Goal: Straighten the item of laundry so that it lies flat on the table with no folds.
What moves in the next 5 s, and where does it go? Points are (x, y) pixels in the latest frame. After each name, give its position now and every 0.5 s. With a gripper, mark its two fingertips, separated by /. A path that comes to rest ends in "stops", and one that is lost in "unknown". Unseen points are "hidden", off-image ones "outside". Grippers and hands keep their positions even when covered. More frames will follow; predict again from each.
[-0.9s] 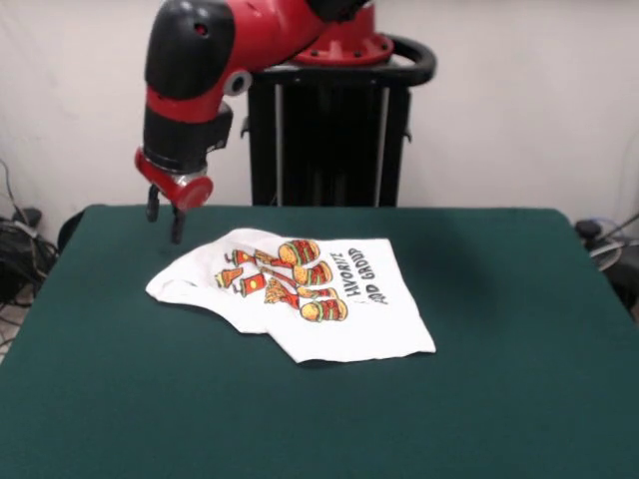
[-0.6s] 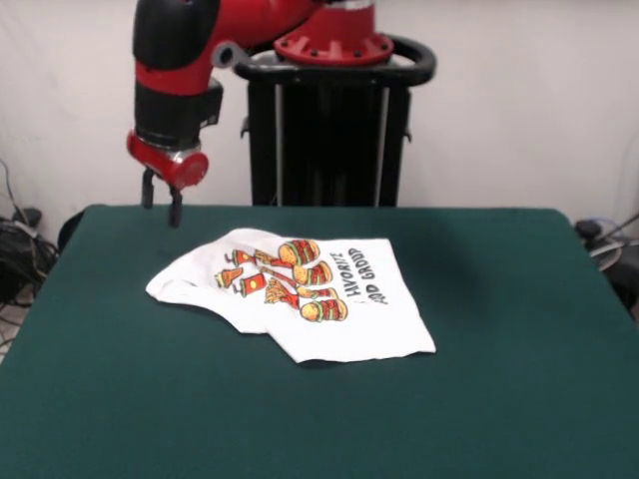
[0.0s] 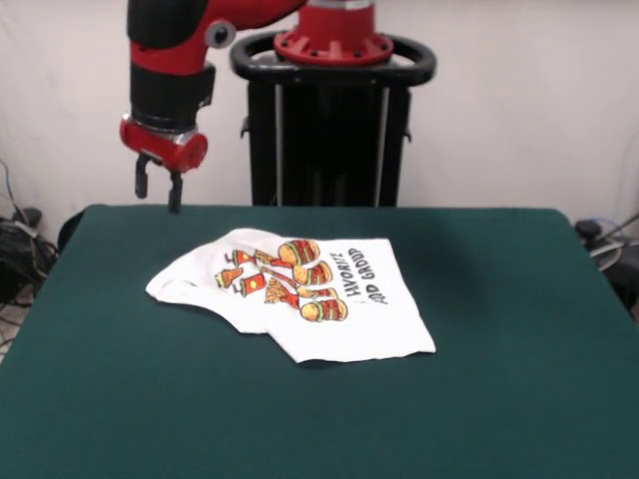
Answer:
white printed T-shirt: (305, 295) (305, 295) (305, 295) (305, 295) (306, 296) (306, 297) (306, 297) (303, 296) (285, 287) (259, 273) (240, 265)
gripper: (169, 210)/(146, 200) (154, 210)/(132, 198) (152, 243)/(129, 231) (181, 270)/(158, 260) (197, 280)/(173, 272) (186, 285)/(185, 284) (185, 285)/(185, 285) (180, 279)/(180, 279) (172, 249)/(172, 249) (152, 207)/(152, 207) (138, 196)/(138, 196)

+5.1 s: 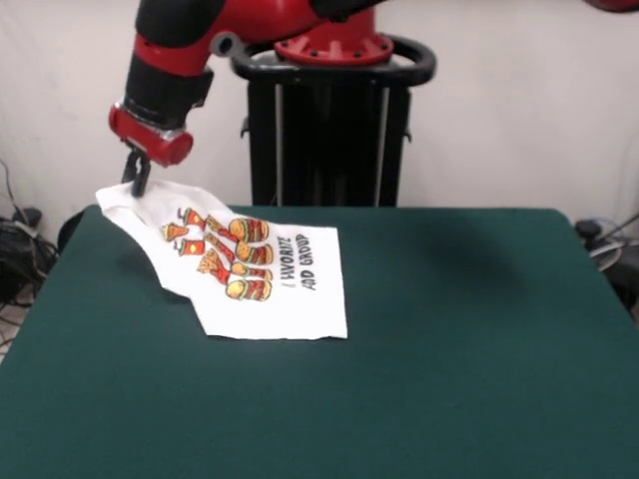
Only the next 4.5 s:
white printed T-shirt: (239, 264) (233, 262) (256, 254) (302, 240) (364, 237) (422, 244) (517, 282) (516, 289) stops
gripper: (140, 197)/(140, 197) (127, 184)/(127, 184) (194, 164)/(194, 164) (304, 121)/(304, 121) (396, 110)/(396, 110) (471, 113)/(471, 113) (581, 88)/(581, 88) outside outside (390, 5)/(390, 5)

